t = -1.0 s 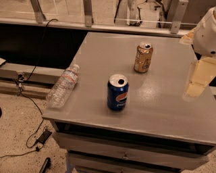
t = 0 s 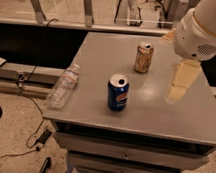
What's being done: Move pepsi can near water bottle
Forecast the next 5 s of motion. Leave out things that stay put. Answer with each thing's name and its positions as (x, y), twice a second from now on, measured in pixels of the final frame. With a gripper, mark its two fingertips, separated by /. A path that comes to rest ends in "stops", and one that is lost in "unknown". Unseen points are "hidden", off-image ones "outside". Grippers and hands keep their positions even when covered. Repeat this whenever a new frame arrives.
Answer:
blue pepsi can: (118, 93) (118, 93) (118, 93) (118, 93) (118, 93) (118, 93) (118, 93) (118, 93) (118, 95) (116, 94) (113, 93)
robot gripper: (171, 101)/(161, 41) (150, 105)/(137, 42) (148, 106)/(133, 43) (142, 111)/(127, 54) (136, 116)/(120, 65) (129, 115)/(114, 64) (126, 113)/(111, 66) (123, 109)/(111, 71) (120, 101)/(112, 78) (119, 99)/(111, 76) (116, 98)/(108, 74)

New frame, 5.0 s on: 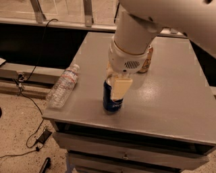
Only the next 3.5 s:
blue pepsi can: (113, 93) (103, 83) (93, 75) (88, 75) (84, 78) stops
robot gripper: (116, 98)/(108, 74) (104, 87)/(98, 64) (94, 78)/(89, 57) (89, 78)/(84, 57) (84, 81)/(81, 60) (84, 85)/(80, 57) (85, 89)/(80, 54) (91, 90)/(85, 51)

